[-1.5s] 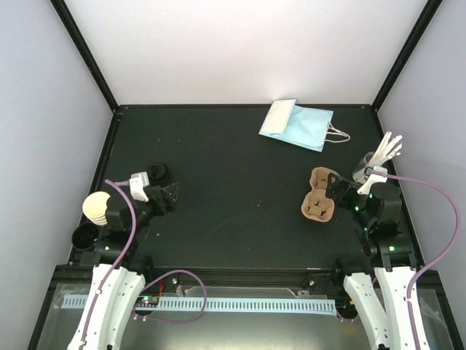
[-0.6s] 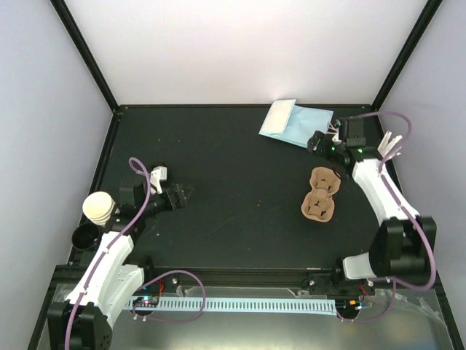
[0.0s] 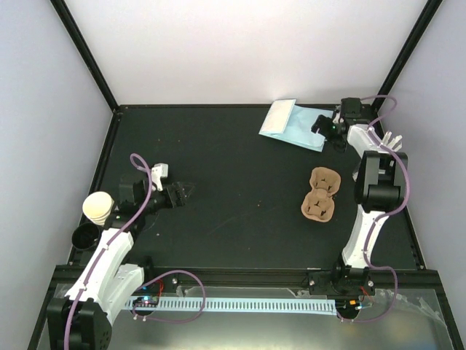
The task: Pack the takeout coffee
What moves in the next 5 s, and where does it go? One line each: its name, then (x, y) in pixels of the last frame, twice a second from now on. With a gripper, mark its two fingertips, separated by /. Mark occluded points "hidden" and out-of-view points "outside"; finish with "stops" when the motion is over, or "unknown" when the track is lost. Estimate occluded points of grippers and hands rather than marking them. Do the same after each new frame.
light blue paper bag: (297, 126) (293, 127) (290, 129) (286, 130) (261, 162) (245, 196) (240, 195) (237, 193) (236, 190) (249, 183) (266, 176)
left gripper: (196, 187)/(194, 192) (197, 186)/(195, 191) (197, 185)/(196, 190) (198, 184)/(197, 189) (218, 191)/(216, 196) (237, 202)/(234, 207) (248, 208)/(243, 216) (259, 214)/(251, 225) (266, 215)/(255, 227) (262, 199)/(250, 213) (263, 184)/(250, 200)
right gripper: (319, 117)/(312, 131) (312, 118)/(307, 129) (306, 119)/(303, 126) (299, 120)/(299, 124) (276, 157)/(275, 161) (267, 191)/(267, 196) (284, 186)/(283, 196) (303, 180)/(299, 196) (320, 175)/(314, 196) (313, 173)/(305, 194) (304, 178)/(288, 194)

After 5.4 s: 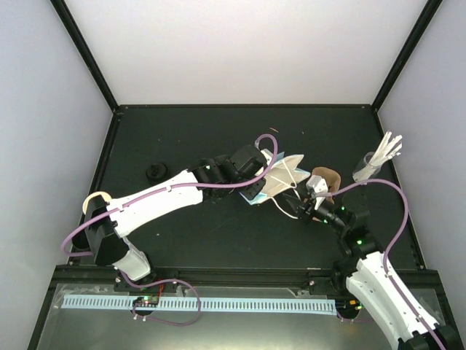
light blue paper bag: (271, 177) (275, 175) (279, 173) (282, 171) (277, 185) (275, 190) (276, 191) (276, 192) (270, 197) (262, 203) (254, 208)
left gripper: (265, 183)/(252, 200) (266, 182)/(257, 195) (268, 182)/(262, 190) (269, 181)/(266, 185) (271, 186)/(267, 193) (273, 189)/(269, 195) (276, 190)/(271, 196) (278, 192)/(274, 197) (270, 192)/(266, 199) (259, 192)/(254, 202) (248, 192)/(243, 205)
right gripper: (296, 187)/(285, 198) (299, 184)/(288, 193) (302, 182)/(291, 188) (304, 179)/(294, 184) (298, 179)/(288, 185) (297, 179)/(289, 184) (297, 178)/(291, 183) (297, 177)/(294, 182) (292, 183)/(290, 187) (286, 190)/(284, 194) (279, 198)/(278, 201)

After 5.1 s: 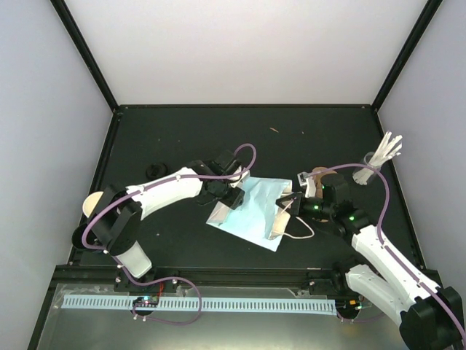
light blue paper bag: (252, 210) (251, 207) (250, 205) (248, 202) (260, 200) (273, 198) (276, 193) (265, 184) (262, 181) (260, 176) (253, 168)
left gripper: (245, 192)/(240, 206) (234, 190)/(230, 200) (223, 187)/(221, 194) (213, 184)/(211, 188) (220, 186)/(218, 190) (227, 189)/(226, 193) (240, 186)/(238, 190) (262, 174)/(260, 179) (268, 174)/(264, 180) (259, 169)/(255, 176) (243, 147)/(240, 151)
right gripper: (277, 200)/(276, 203) (278, 197)/(277, 201) (279, 194)/(278, 198) (280, 192)/(280, 195) (279, 177)/(278, 182) (278, 162)/(276, 167) (276, 152)/(275, 158) (273, 151)/(272, 157) (272, 151)/(271, 157) (273, 155)/(272, 160) (274, 165)/(274, 170)

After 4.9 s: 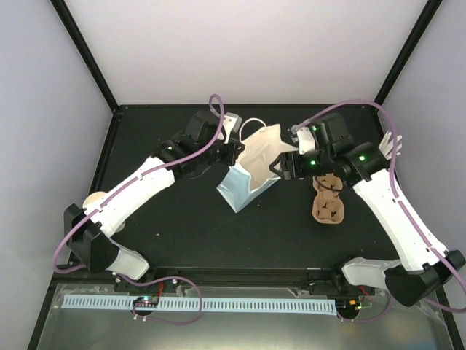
light blue paper bag: (253, 167) (250, 171) (258, 162) (267, 162) (269, 160) (267, 160) (262, 162) (256, 155) stops
left gripper: (245, 147)/(242, 152) (232, 147)/(231, 150) (237, 139)/(235, 143) (246, 139)/(244, 142) (250, 137)/(249, 141) (248, 138)/(247, 141) (245, 140)/(244, 144) (239, 133)/(237, 137) (236, 129)/(234, 135) (213, 137)/(211, 143) (198, 153)/(197, 159)
right gripper: (270, 165)/(270, 169) (300, 163)/(302, 179) (303, 171)/(302, 194) (318, 165)/(314, 186) (315, 161)/(313, 181) (316, 159)/(313, 179) (316, 159)/(313, 179) (316, 159)/(313, 179) (319, 158)/(314, 179) (326, 156)/(319, 175) (332, 163)/(323, 181)

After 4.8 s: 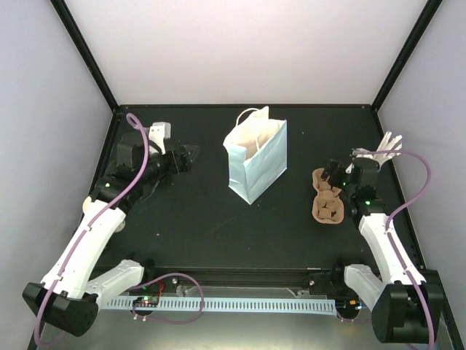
brown pulp cup carrier: (328, 196) (328, 196) (328, 196) (320, 198) (315, 200) (315, 200) (315, 200) (309, 199) (291, 197) stops
left gripper: (199, 147)/(197, 154) (197, 163)/(195, 170) (200, 167)/(198, 173) (202, 169)/(200, 175) (204, 170)/(202, 176) (204, 171)/(202, 177) (204, 172)/(202, 178) stops
right gripper: (331, 160)/(322, 178) (336, 170)/(325, 187) (330, 172)/(321, 187) (309, 170)/(300, 184) (299, 171)/(290, 185) (302, 179)/(297, 194) (297, 194)/(293, 205) (286, 205)/(284, 214) (268, 184)/(267, 197) (276, 189)/(277, 203) (281, 192)/(283, 206)

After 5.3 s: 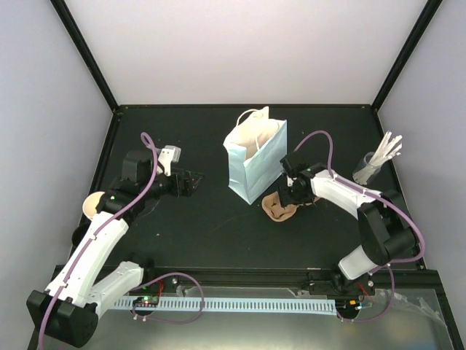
light blue paper bag: (256, 155) (256, 155) (256, 155) (256, 155) (256, 155) (256, 155) (256, 155) (256, 155) (230, 154) (221, 167) (221, 173)
brown pulp cup carrier: (291, 199) (290, 200) (290, 201) (289, 200) (292, 192) (302, 175) (321, 142) (322, 116) (292, 122) (262, 145) (254, 151)
left gripper: (204, 175)/(202, 179) (204, 175)/(202, 179) (204, 175)/(202, 179) (204, 175)/(202, 179) (209, 167)/(206, 172) (220, 150)/(217, 156) (244, 128)/(241, 135) (244, 124)/(240, 131) (225, 139)/(220, 146) (212, 157)/(207, 162) (208, 162)/(204, 168)
right gripper: (280, 191)/(282, 206) (280, 192)/(283, 206) (280, 192)/(283, 205) (280, 193)/(283, 203) (286, 187)/(288, 195) (297, 171)/(299, 179) (320, 136)/(322, 144) (322, 109)/(323, 118) (297, 111)/(297, 117) (271, 133)/(271, 137) (262, 139)/(262, 143)

